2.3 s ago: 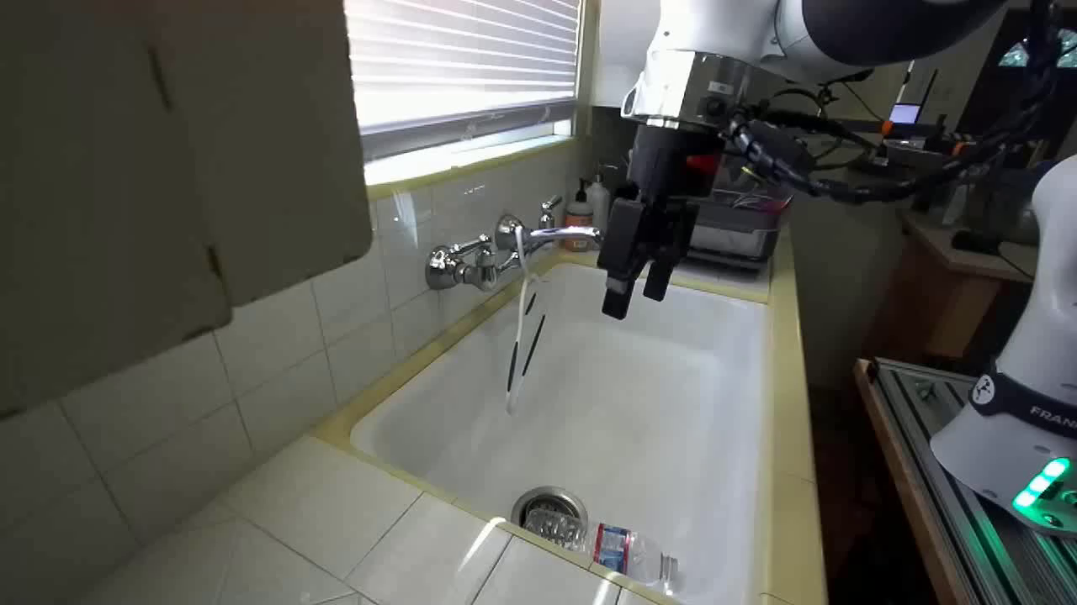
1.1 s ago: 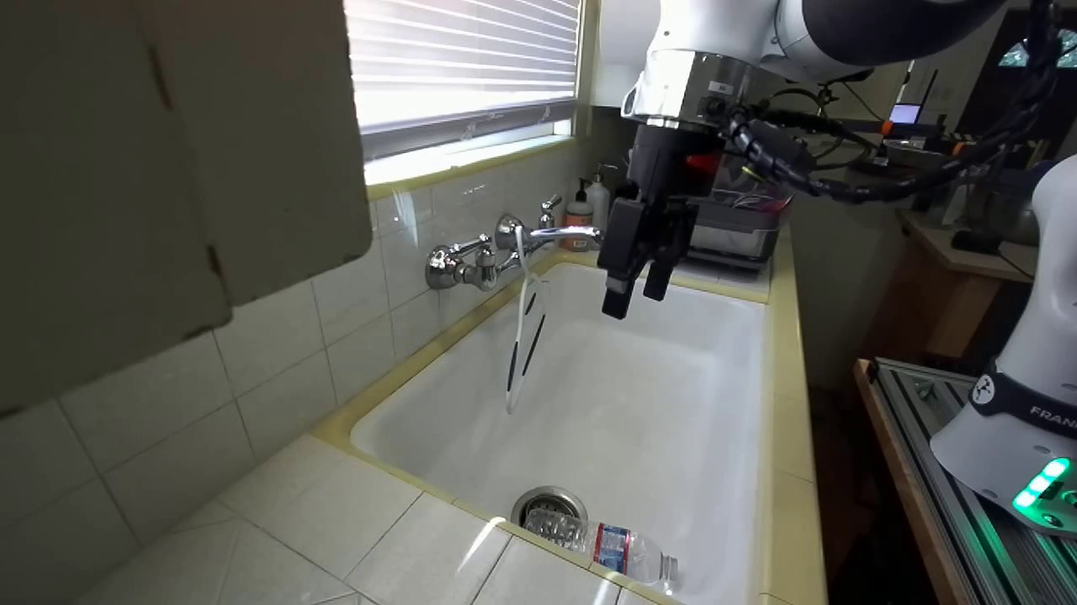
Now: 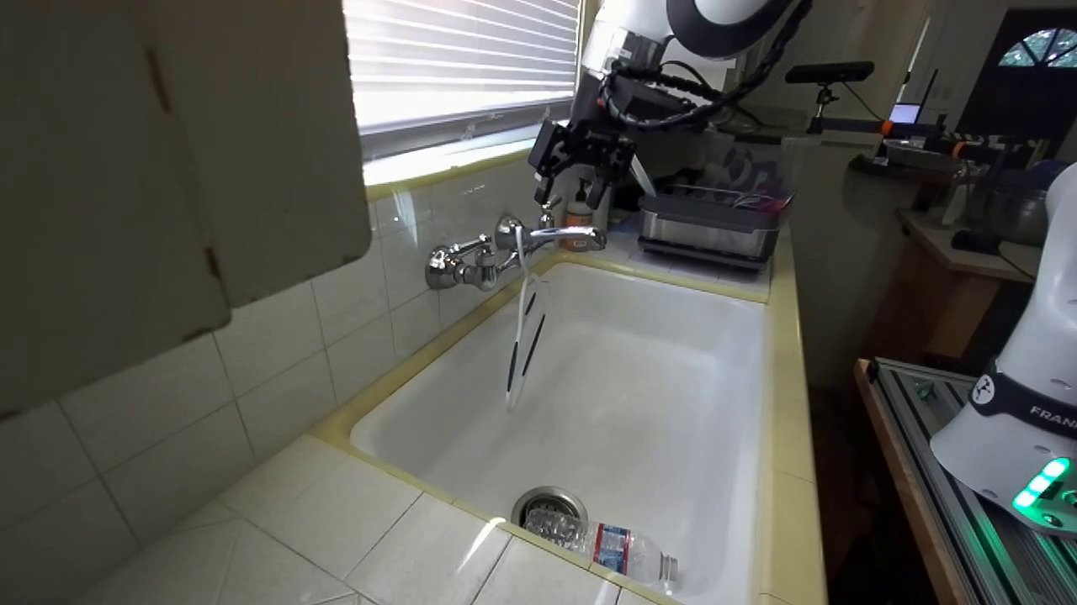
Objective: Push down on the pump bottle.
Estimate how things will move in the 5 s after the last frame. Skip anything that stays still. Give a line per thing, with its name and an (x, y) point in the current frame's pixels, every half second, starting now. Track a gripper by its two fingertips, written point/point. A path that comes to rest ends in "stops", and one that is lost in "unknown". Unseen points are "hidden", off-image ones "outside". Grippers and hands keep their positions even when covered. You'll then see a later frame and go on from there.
gripper: (590, 207)/(543, 203) (607, 183)/(567, 191) (600, 177)/(560, 185) (608, 154)/(568, 156) (630, 145)/(592, 148) (627, 144)/(589, 148) (607, 129)/(572, 132) (618, 141)/(586, 143) (615, 145)/(594, 147) (601, 158)/(599, 159) (595, 160)/(594, 160)

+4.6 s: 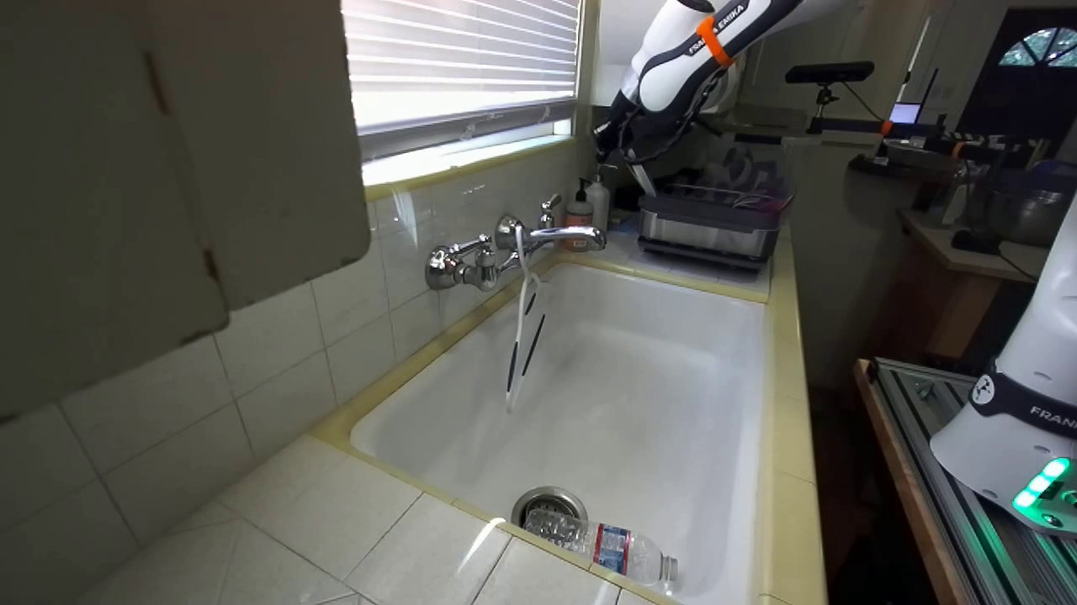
gripper: (600, 160)/(599, 161) (593, 159)/(593, 159) (593, 163)/(592, 163) (591, 168)/(591, 168) (591, 173)/(591, 173) (588, 176)/(588, 176) stops

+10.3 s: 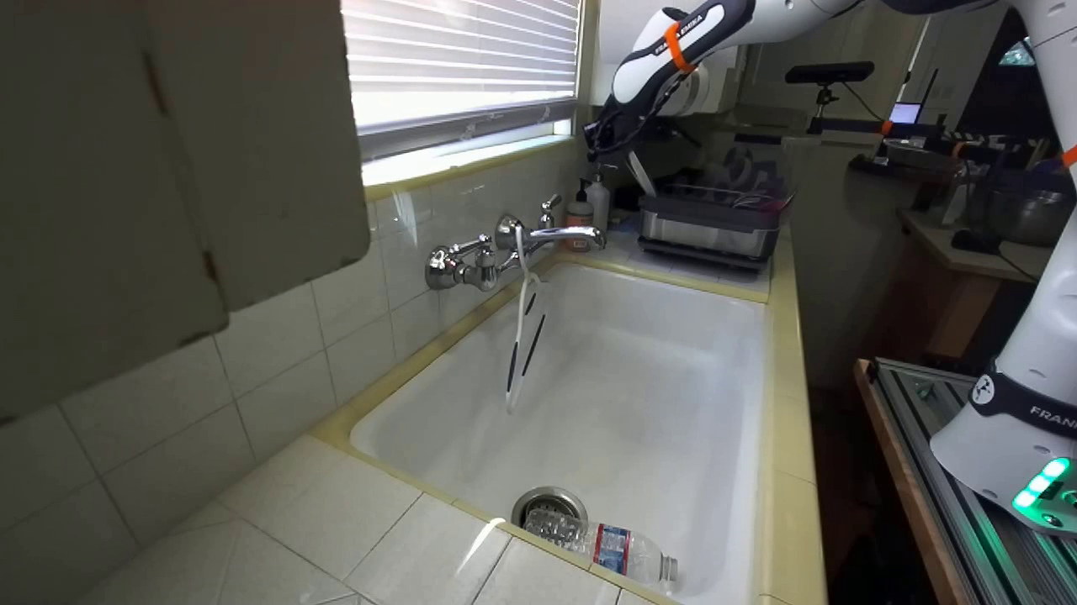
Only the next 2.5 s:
gripper: (591, 159)/(591, 159) (602, 153)/(601, 153) (623, 150)/(623, 150) (649, 156)/(649, 156) (667, 165)/(653, 164) (683, 168)/(646, 165)

